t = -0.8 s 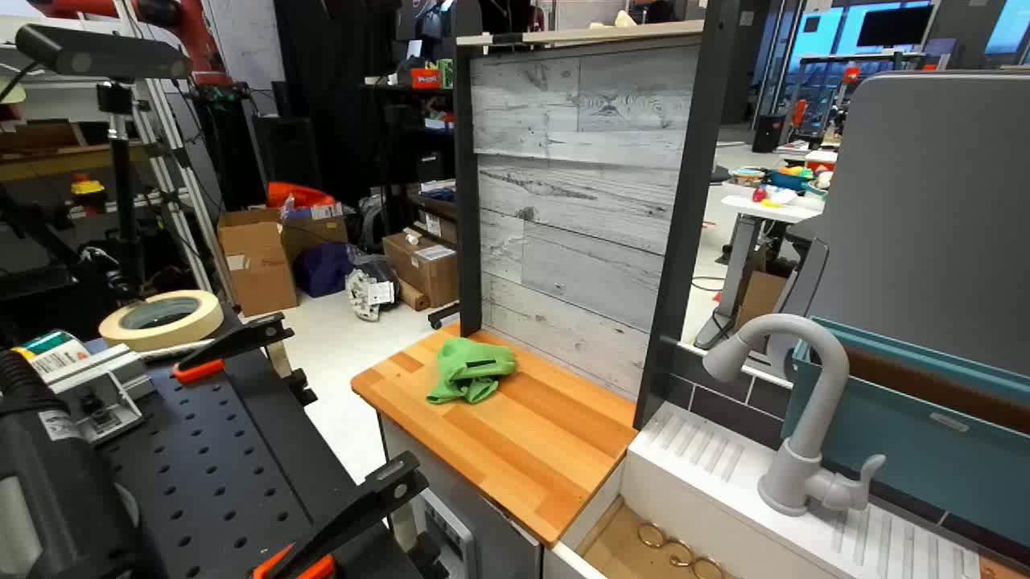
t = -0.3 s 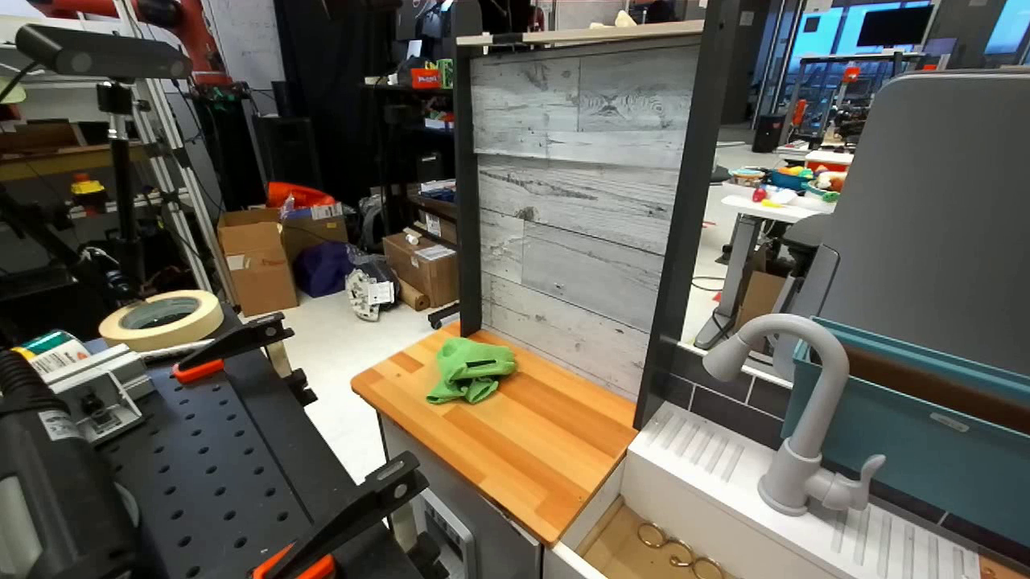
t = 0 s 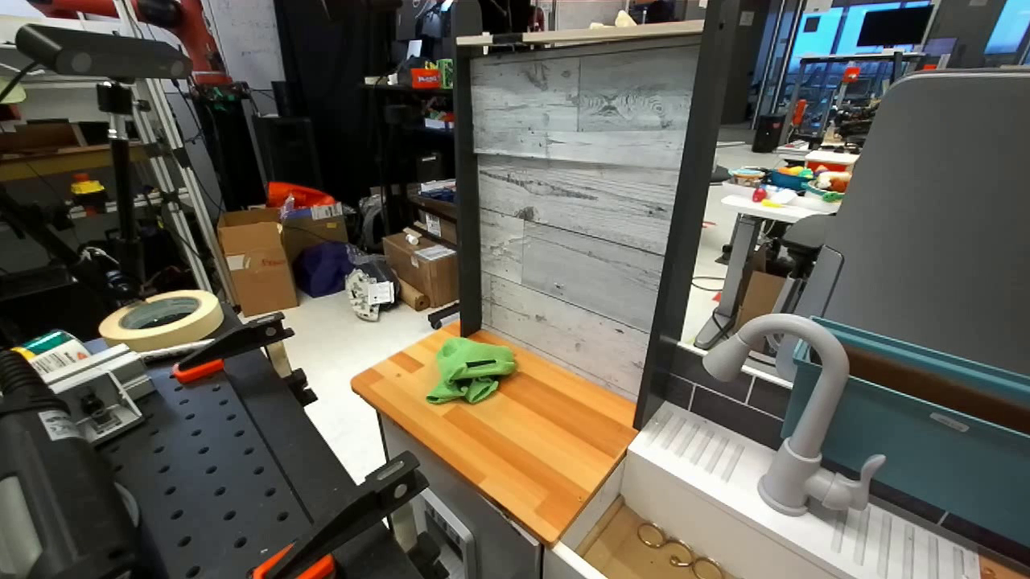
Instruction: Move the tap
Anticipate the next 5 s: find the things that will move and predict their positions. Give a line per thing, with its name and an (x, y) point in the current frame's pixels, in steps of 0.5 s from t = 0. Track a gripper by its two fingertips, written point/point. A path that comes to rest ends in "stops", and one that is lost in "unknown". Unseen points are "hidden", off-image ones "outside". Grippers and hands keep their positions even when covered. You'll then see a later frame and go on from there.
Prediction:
gripper: (389, 7)/(350, 19) (389, 7)/(350, 19) (442, 38)/(414, 40) (590, 162)/(569, 136) (660, 275)/(669, 218) (752, 324)/(771, 255) (770, 345)/(786, 278) (783, 350)/(799, 286) (780, 357)/(786, 313) (791, 355)/(791, 337) (793, 369)/(786, 350)

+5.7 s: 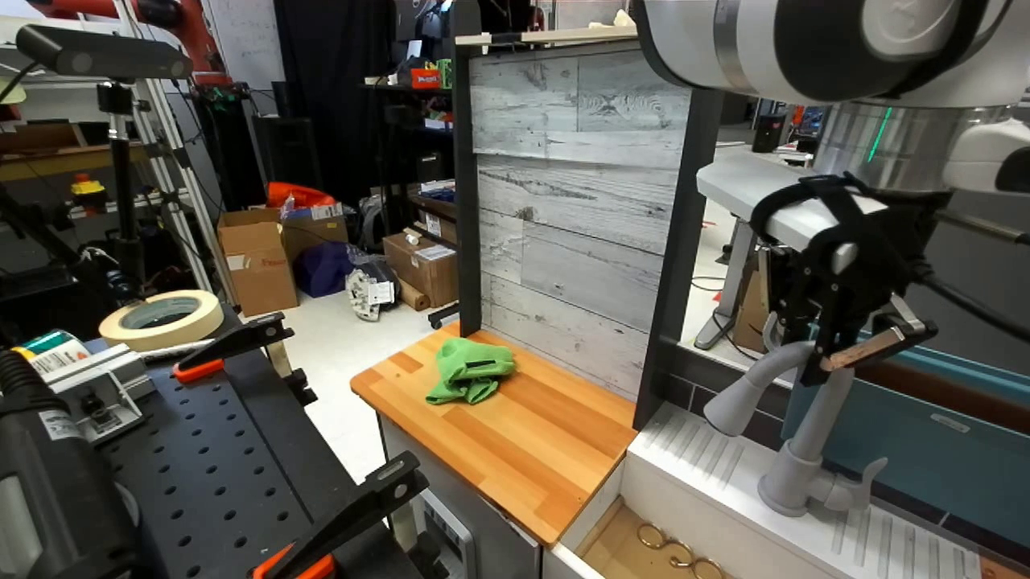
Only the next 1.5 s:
grey toy tap: (798, 423) (802, 430) (810, 438) (816, 439)
gripper: (812, 384)/(790, 366) (829, 395)/(799, 378) (845, 402)/(810, 388) (873, 403)/(815, 386)

